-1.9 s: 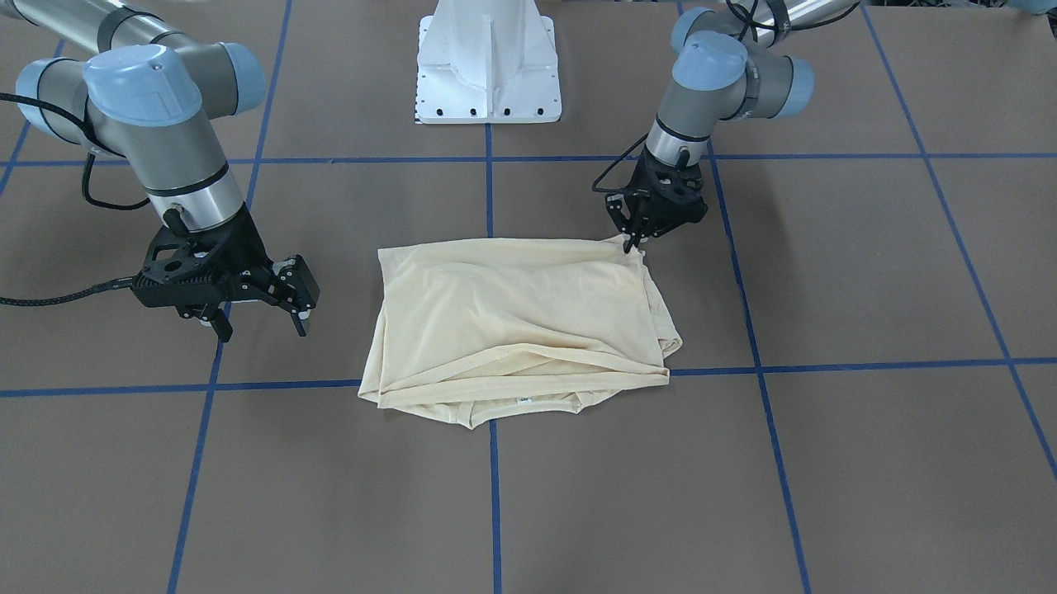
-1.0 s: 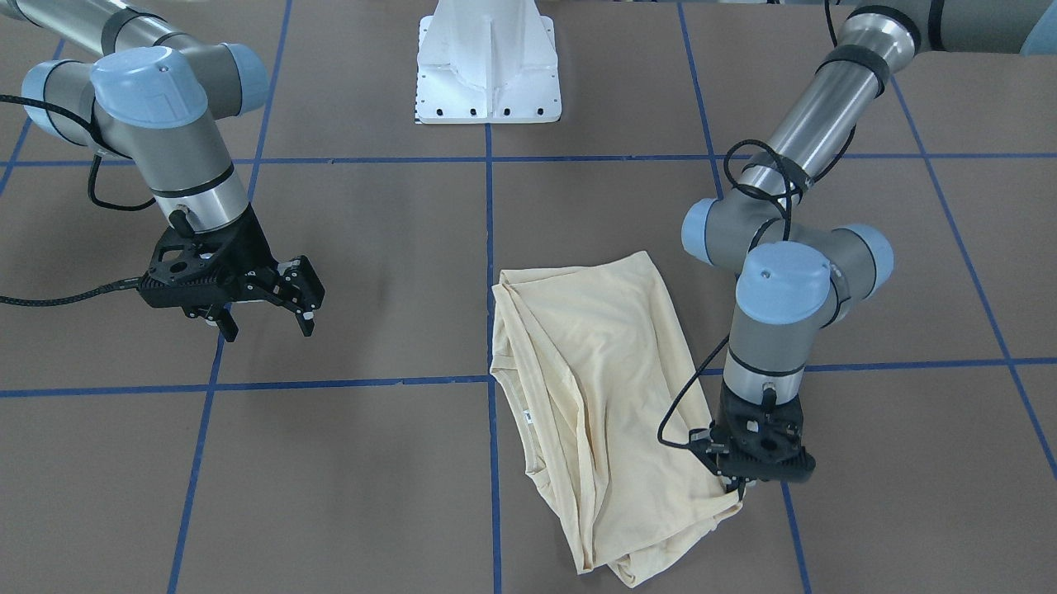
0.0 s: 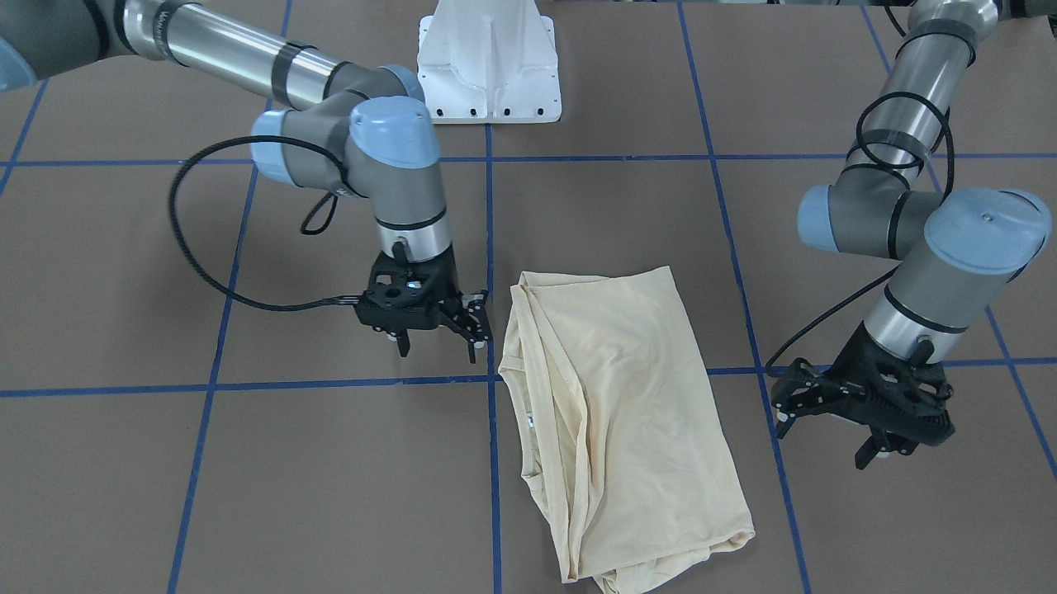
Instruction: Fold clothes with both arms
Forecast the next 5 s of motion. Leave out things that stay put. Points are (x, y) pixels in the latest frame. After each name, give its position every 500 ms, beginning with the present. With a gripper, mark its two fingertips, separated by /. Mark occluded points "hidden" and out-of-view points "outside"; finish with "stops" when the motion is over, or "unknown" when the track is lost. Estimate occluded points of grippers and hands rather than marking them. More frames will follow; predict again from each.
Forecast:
cream shirt: (621, 424) (621, 424) (621, 424) (621, 424) (621, 424) (591, 402) (558, 377) (529, 356) (520, 351) (512, 347) (507, 345)
robot's left gripper: (852, 463)/(779, 434) (854, 447)/(782, 418) (844, 440)/(774, 414) (842, 439)/(772, 413) (841, 439)/(771, 413) (841, 439)/(771, 412) (838, 438)/(768, 412) (829, 434)/(760, 409) stops
robot's right gripper: (472, 359)/(408, 353) (520, 361)/(469, 353) (518, 367)/(485, 362) (519, 370)/(490, 365) (513, 368)/(498, 365) (509, 364)/(508, 363) (471, 321)/(470, 321) (424, 275)/(424, 275) (410, 268)/(409, 268) (404, 271)/(402, 271) (443, 281)/(405, 279)

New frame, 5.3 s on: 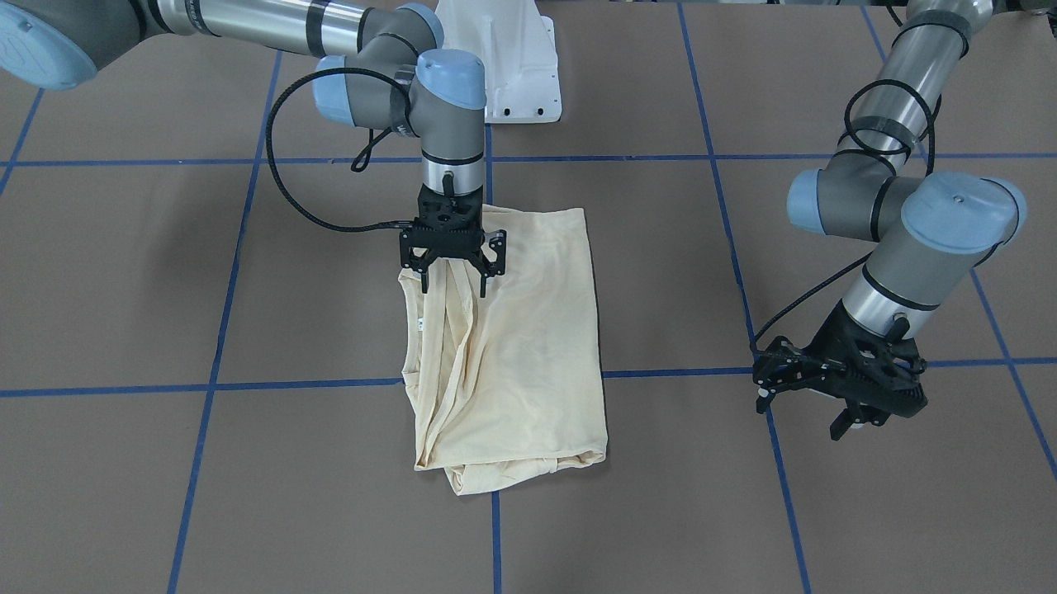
robot's left gripper: (828, 434)/(760, 409) (828, 434)/(759, 409) (827, 433)/(759, 408) (824, 433)/(757, 407) (823, 432)/(756, 407) (822, 432)/(755, 407) (811, 424)/(743, 400) (704, 329)/(644, 305) (638, 256)/(583, 244) (605, 230)/(559, 225) (590, 225)/(554, 222)
robot's right gripper: (481, 294)/(427, 291) (477, 308)/(452, 306) (480, 314)/(458, 313) (462, 314)/(462, 314) (404, 319)/(404, 319) (391, 321)/(374, 321) (434, 309)/(377, 309) (409, 270)/(349, 275) (373, 252)/(313, 257) stops

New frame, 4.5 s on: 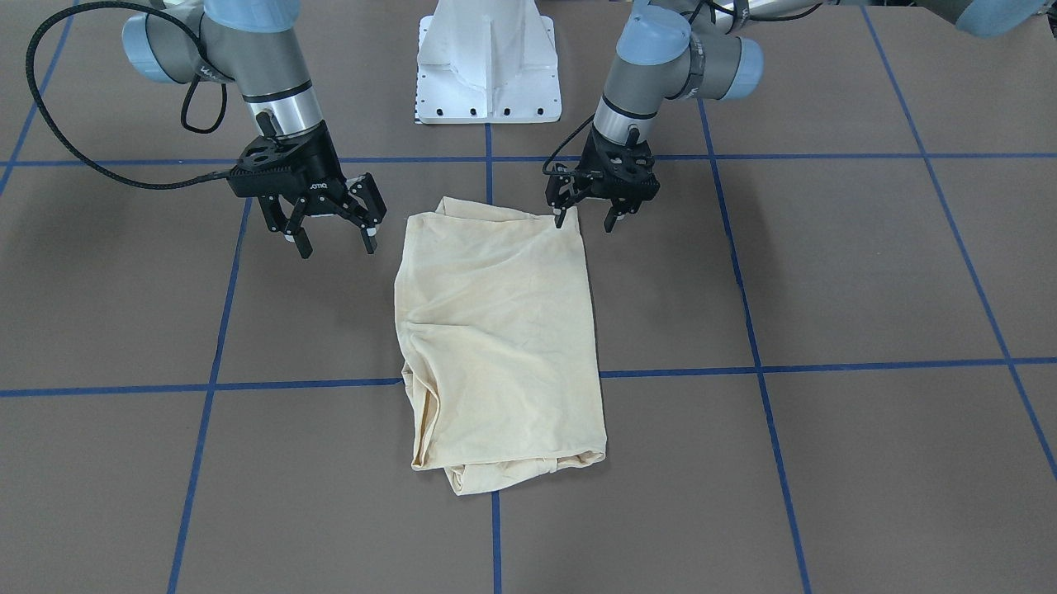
robot's left gripper: (605, 230)/(559, 225) (589, 225)/(553, 222) (580, 223)/(553, 220) (573, 224)/(561, 222) stops
robot's right gripper: (371, 252)/(311, 257) (371, 252)/(312, 257) (372, 252)/(312, 257) (373, 252)/(313, 256) (392, 256)/(334, 258) (434, 331)/(370, 328) (446, 402)/(403, 405) (455, 408)/(422, 412) (442, 389)/(419, 394) stops

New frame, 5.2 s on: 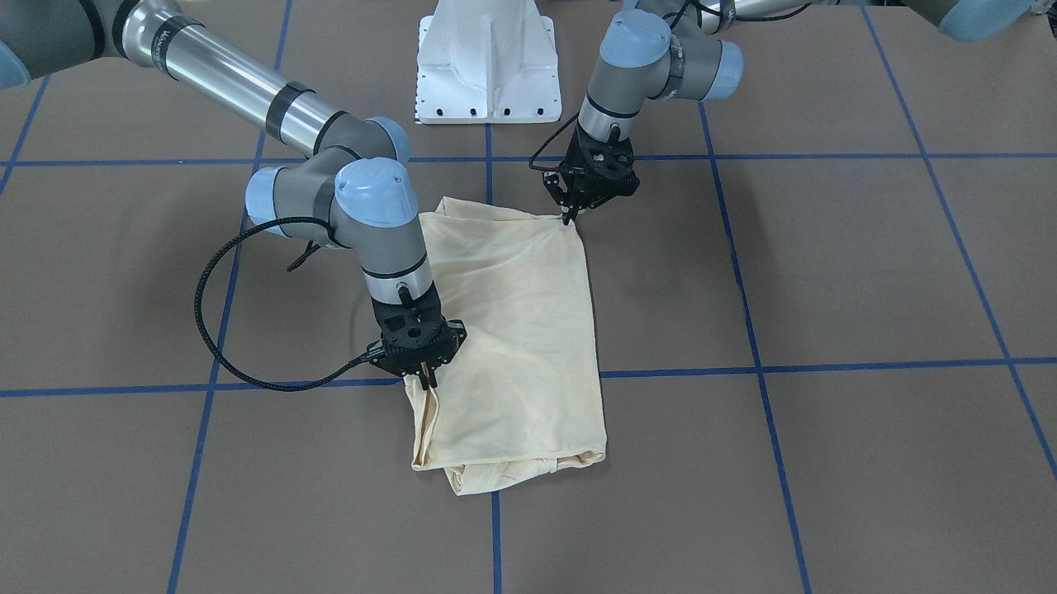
cream shirt: (502, 343) (500, 344) (499, 345) (497, 346) (497, 346) (497, 346) (497, 346) (497, 346) (497, 346) (497, 346) (494, 294)
robot's left gripper: (567, 223)/(566, 223) (567, 223)/(566, 223) (566, 223)/(566, 222) (566, 222)/(565, 222) (566, 222)/(565, 222) (566, 222)/(565, 222) (566, 222)/(565, 222) (565, 222)/(565, 222) (565, 221)/(564, 221) (562, 217)/(561, 217) (545, 169)/(544, 169)
robot's right gripper: (430, 385)/(430, 385) (416, 387)/(416, 387) (394, 379)/(389, 380) (432, 337)/(387, 341) (457, 248)/(406, 240) (460, 224)/(423, 215) (458, 221)/(427, 213) (456, 222)/(431, 216) (447, 221)/(442, 220) (444, 224)/(443, 224) (435, 190)/(434, 190)

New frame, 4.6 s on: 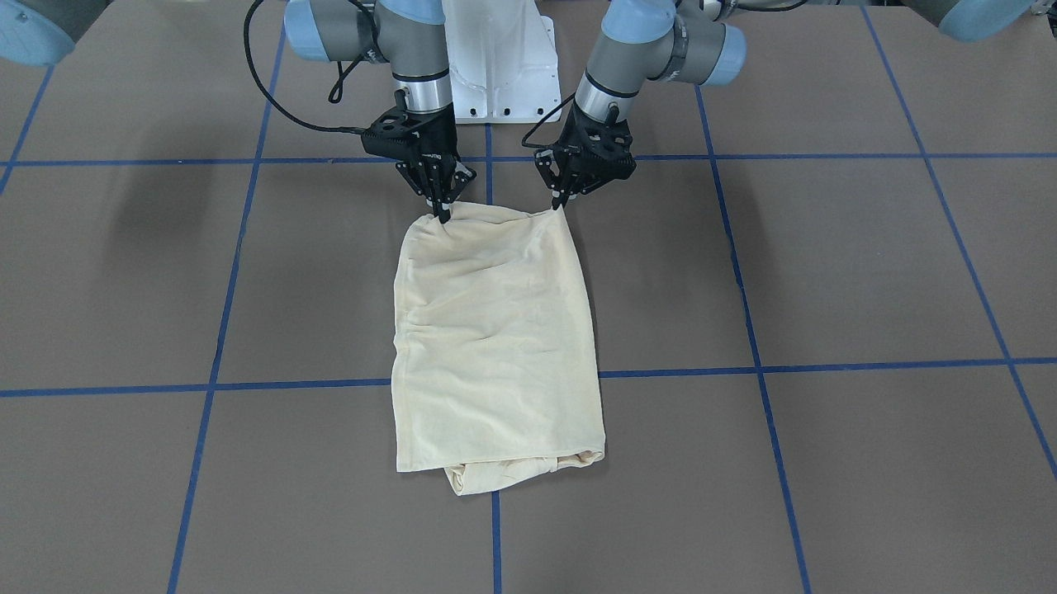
cream shirt: (497, 346) (493, 272) (489, 208) (494, 251) (497, 271) (500, 281) stops
robot's left gripper: (557, 209)/(556, 209) (543, 144)/(542, 144) (547, 85)/(546, 84) (567, 168)/(566, 168) (582, 230)/(582, 230) (586, 279)/(585, 279) (591, 300)/(590, 300) (614, 310)/(574, 305) (679, 323)/(618, 305) (691, 325)/(629, 306) (692, 325)/(630, 306)
robot's right gripper: (443, 222)/(442, 221) (434, 163)/(432, 162) (422, 96)/(421, 96) (433, 209)/(431, 209) (454, 289)/(452, 288) (461, 302)/(459, 302) (460, 304)/(458, 304) (464, 313)/(435, 309) (501, 283)/(441, 279) (514, 279)/(458, 276) (504, 321)/(448, 317)

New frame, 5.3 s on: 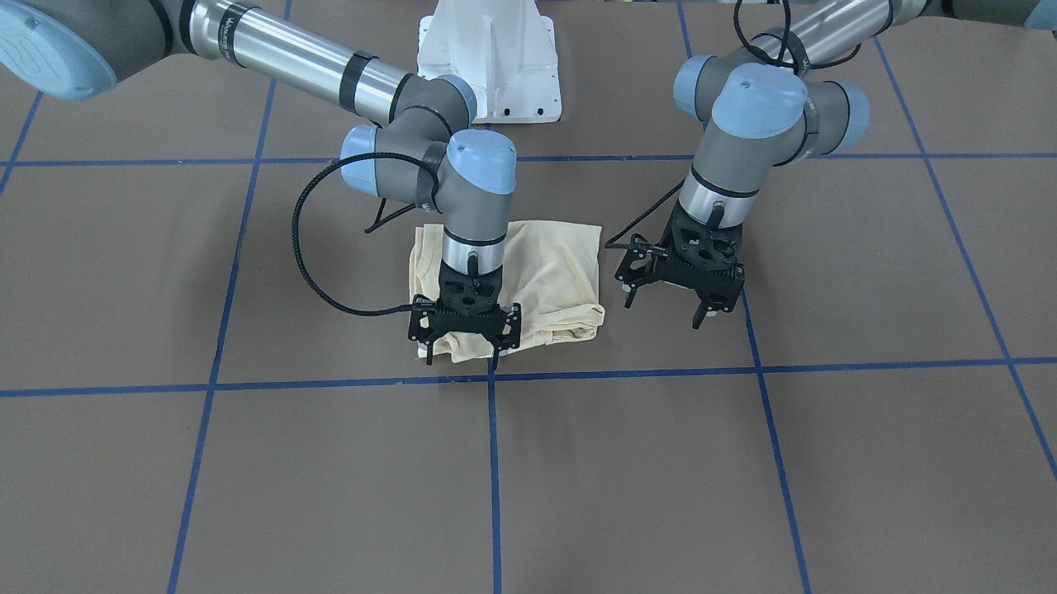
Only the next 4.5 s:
robot's left gripper: (691, 324)/(629, 305) (693, 322)/(632, 303) (740, 284)/(678, 266) (876, 238)/(807, 220) outside/(1027, 195) outside outside outside outside outside
robot's right gripper: (491, 366)/(432, 361) (481, 393)/(416, 389) (382, 371)/(309, 369) (161, 307)/(75, 312) outside outside outside outside stops

